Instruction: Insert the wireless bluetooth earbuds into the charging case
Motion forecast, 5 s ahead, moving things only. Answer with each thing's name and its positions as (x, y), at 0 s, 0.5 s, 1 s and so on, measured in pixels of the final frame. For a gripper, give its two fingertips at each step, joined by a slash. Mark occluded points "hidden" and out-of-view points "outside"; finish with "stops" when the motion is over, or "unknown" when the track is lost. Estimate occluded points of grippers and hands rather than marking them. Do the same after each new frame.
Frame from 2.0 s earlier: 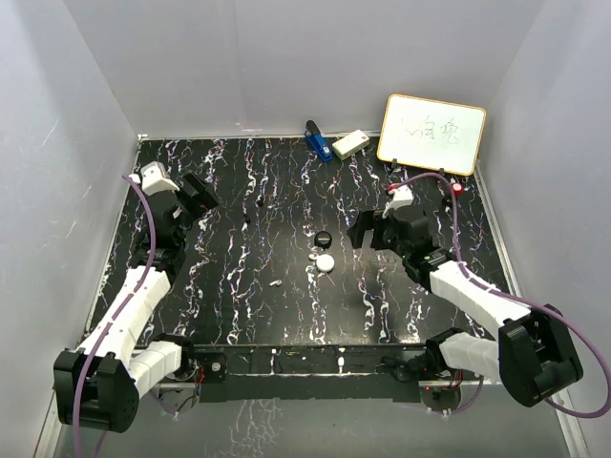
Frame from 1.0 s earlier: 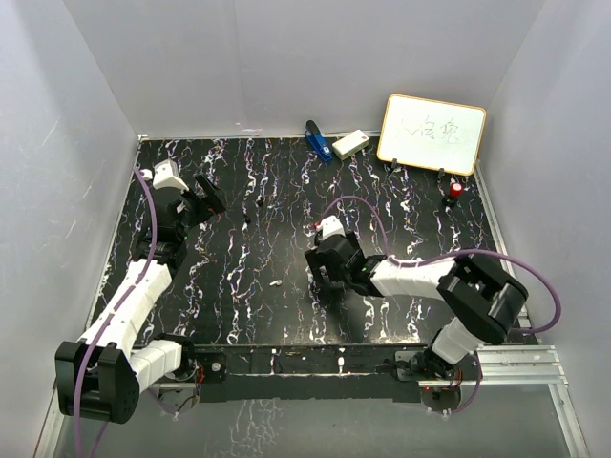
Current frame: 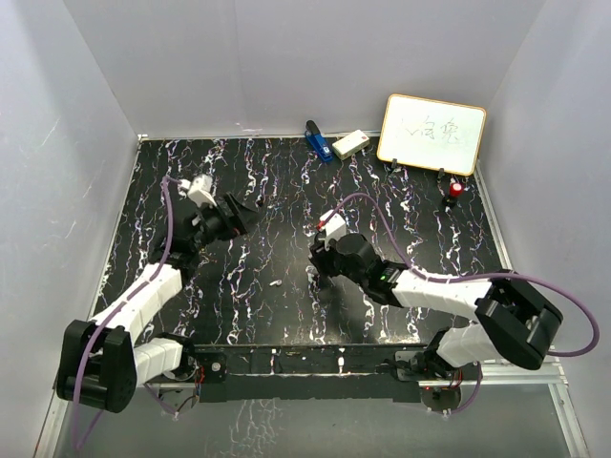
white round charging case: hidden hidden (296, 246) (293, 245) (289, 243) (286, 239) stops
robot's left gripper: (244, 220)/(263, 215) (277, 235)/(286, 234) (281, 248)/(288, 247) (281, 248)/(288, 246) (280, 241)/(286, 239) (282, 240)/(286, 238) (280, 238)/(283, 237) (275, 236)/(278, 235) (276, 236)/(280, 235) (280, 239)/(283, 237) (282, 236)/(285, 234)
robot's right gripper: (313, 259)/(326, 249) (296, 260)/(306, 248) (290, 253)/(300, 241) (288, 252)/(298, 240) (283, 251)/(293, 239) (280, 247)/(290, 236) (279, 246)/(289, 235) (285, 231)/(308, 214) (294, 234)/(320, 222) (292, 242)/(317, 232) (289, 244)/(314, 234)

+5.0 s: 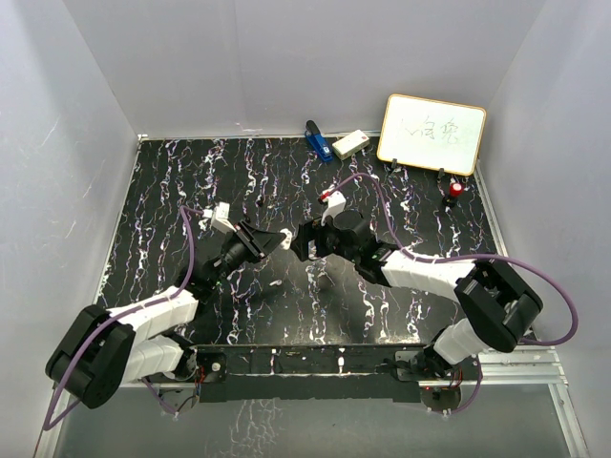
white round charging case: (284, 239) (285, 235) (274, 231) (252, 232) (248, 237) (248, 242) (253, 243) stops
robot's left gripper: (282, 236)/(285, 234) (283, 233)/(285, 232) (273, 227)/(277, 225) (252, 231)/(253, 228) (251, 236)/(251, 233) (242, 241)/(242, 237) (250, 240)/(249, 236) stops
robot's right gripper: (289, 244)/(314, 234) (289, 243)/(314, 232) (298, 245)/(325, 235) (304, 254)/(329, 245) (304, 257)/(328, 248) (296, 274)/(316, 263) (283, 282)/(299, 273) (274, 286)/(287, 278) (273, 283)/(283, 277) (275, 282)/(282, 278) (277, 280)/(282, 277)

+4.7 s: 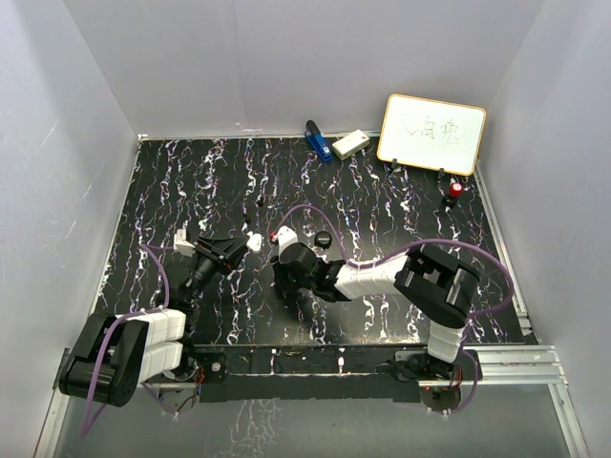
white earbud: hidden hidden hidden (292, 223) (286, 224) (279, 225) (271, 227) (264, 232) stops
robot's right gripper: (276, 281)/(281, 278) (282, 274)/(287, 271) (298, 243)/(302, 239) (294, 225)/(298, 220) (283, 223)/(286, 218) (276, 224)/(278, 219) (271, 226)/(273, 222) (266, 234)/(266, 229) stops

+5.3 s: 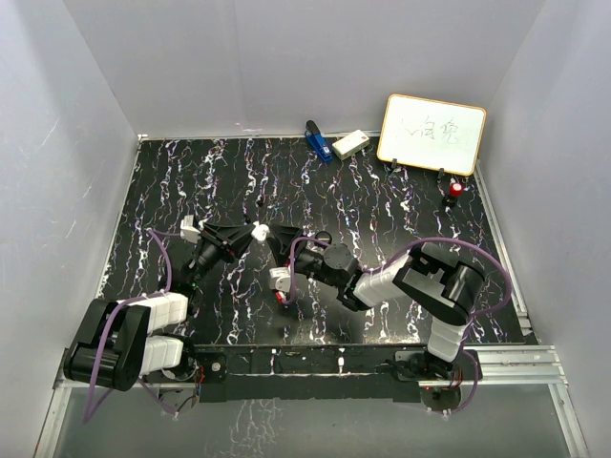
robot's right gripper: (266, 238)/(268, 227) (268, 239)/(270, 226) (268, 233)/(271, 220) (268, 234)/(271, 221) (266, 233)/(269, 220) (265, 235)/(268, 222) (274, 234)/(282, 216) (274, 227)/(297, 205) (272, 225)/(300, 205) (271, 216)/(299, 198) (271, 216)/(300, 197)

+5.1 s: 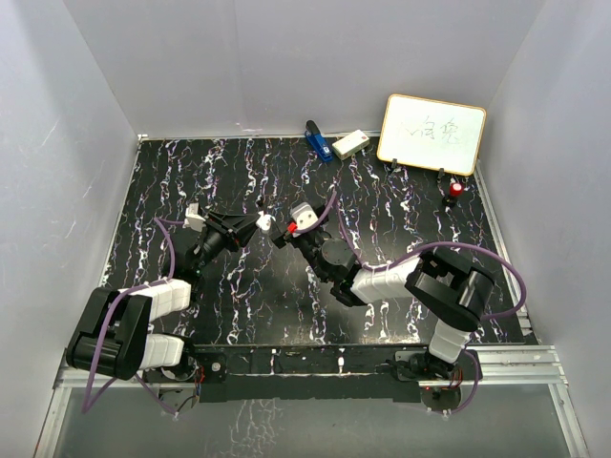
robot's right gripper: (271, 216)/(300, 198) (271, 218)/(300, 199) (271, 217)/(300, 199) (272, 216)/(302, 198) (273, 216)/(302, 198) (273, 216)/(303, 198) (273, 216)/(303, 198) (294, 212)/(329, 198) (307, 229)/(334, 217) (306, 260)/(327, 248) (302, 261)/(319, 251)

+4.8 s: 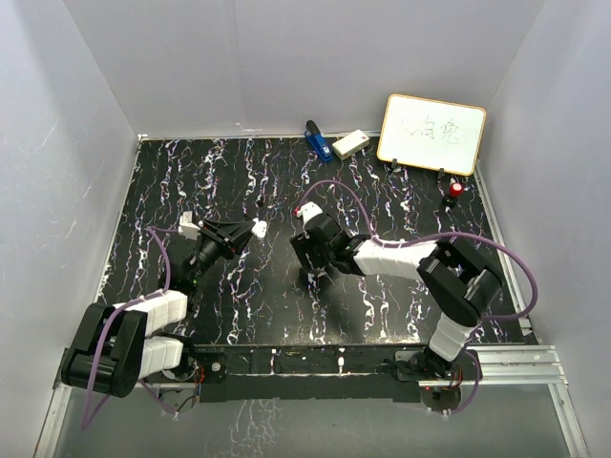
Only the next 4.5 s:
white round charging case: (259, 229) (257, 230) (256, 229) (256, 229) (257, 229) (258, 215) (266, 215) (271, 213) (276, 212) (280, 212)
white earbud: (262, 226) (260, 227) (259, 226) (259, 226) (260, 226) (261, 212) (268, 212) (274, 210) (279, 209) (283, 209)
robot's left gripper: (255, 226)/(254, 222) (253, 227)/(252, 223) (252, 227)/(251, 223) (252, 226)/(251, 222) (252, 228)/(251, 223) (253, 212)/(252, 208) (262, 212)/(261, 208) (267, 209)/(266, 205) (273, 209)/(271, 205) (277, 208)/(276, 204)
robot's right gripper: (302, 261)/(321, 250) (303, 260)/(317, 252) (306, 258)/(315, 254) (308, 256)/(313, 254) (299, 228)/(304, 226) (294, 209)/(297, 209) (292, 204)/(294, 204) (289, 205)/(291, 206) (288, 200)/(289, 201) (285, 200)/(287, 200)

